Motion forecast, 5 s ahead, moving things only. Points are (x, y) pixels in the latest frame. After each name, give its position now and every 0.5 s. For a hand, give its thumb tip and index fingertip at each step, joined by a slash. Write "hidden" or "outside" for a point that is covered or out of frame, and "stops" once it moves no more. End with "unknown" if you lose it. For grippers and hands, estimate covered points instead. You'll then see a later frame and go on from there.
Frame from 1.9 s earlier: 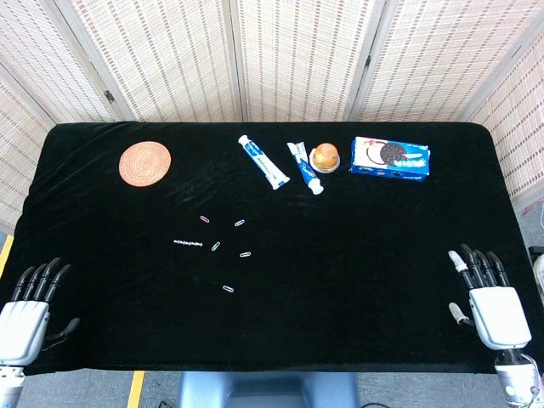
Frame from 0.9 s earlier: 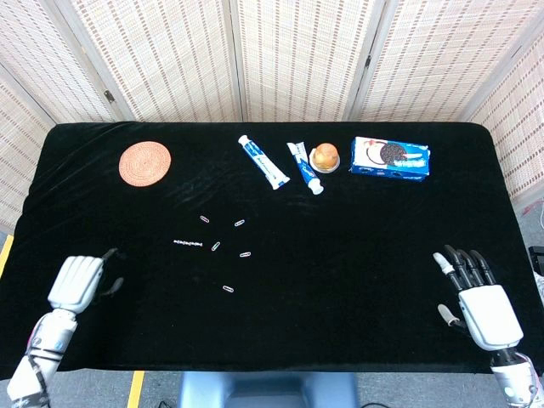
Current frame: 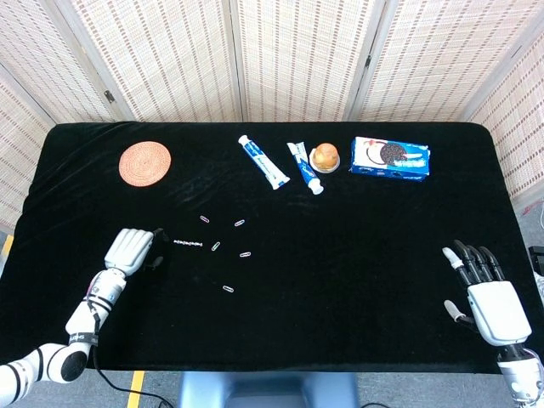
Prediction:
silver beaded magnetic rod: (188, 243) (188, 243) (188, 243) (188, 243) (188, 243) (187, 245) (185, 243) (180, 246) (186, 259) (194, 274) (205, 284)
left robot hand: (162, 258)/(167, 239) (178, 258)/(184, 237) (182, 253)/(187, 235) (177, 249)/(182, 233) (178, 248)/(182, 235) (178, 247)/(180, 238) (174, 244)/(177, 236) (169, 246)/(173, 239) (175, 260)/(178, 252) (186, 275)/(188, 267) (198, 284)/(200, 277)
right robot hand: (446, 302)/(445, 249) (454, 302)/(455, 249) (458, 304)/(461, 251) (458, 301)/(460, 248) (460, 299)/(463, 246) (460, 298)/(464, 245) (460, 298)/(464, 245) (454, 304)/(455, 251) (456, 307)/(457, 253) (455, 309)/(456, 255) (461, 316)/(465, 261)

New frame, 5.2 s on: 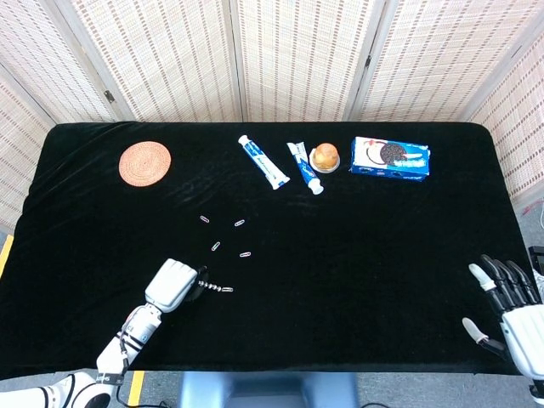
silver beaded magnetic rod: (210, 286) (212, 268) (203, 248) (199, 240) (202, 243) (206, 247) (221, 250) (235, 251) (235, 250) (211, 246) (201, 253)
small paper clip: (227, 289) (225, 269) (215, 248) (210, 240) (213, 242) (217, 245) (231, 249) (244, 249) (245, 247) (221, 243) (209, 256)
small paper clip: (216, 247) (216, 247) (216, 247) (216, 247) (215, 246) (218, 248) (232, 251) (245, 251) (245, 249) (222, 245) (210, 258)
small paper clip: (245, 254) (245, 254) (245, 254) (245, 254) (245, 254) (245, 254) (245, 254) (247, 253) (246, 251) (223, 246) (211, 259)
left robot hand: (202, 286)/(205, 279) (205, 269)/(207, 262) (196, 249)/(199, 241) (193, 241)/(196, 234) (198, 245)/(200, 237) (202, 249)/(205, 241) (216, 252)/(219, 245) (230, 254)/(233, 246) (230, 253)/(233, 245) (206, 251)/(209, 237) (188, 262)/(195, 220)
right robot hand: (465, 320)/(472, 265) (473, 321)/(483, 267) (479, 315)/(492, 261) (483, 311)/(498, 256) (484, 311)/(500, 255) (484, 312)/(500, 256) (490, 316)/(508, 261) (499, 323)/(522, 268) (502, 326)/(526, 272) (492, 322)/(511, 268) (486, 319)/(502, 263)

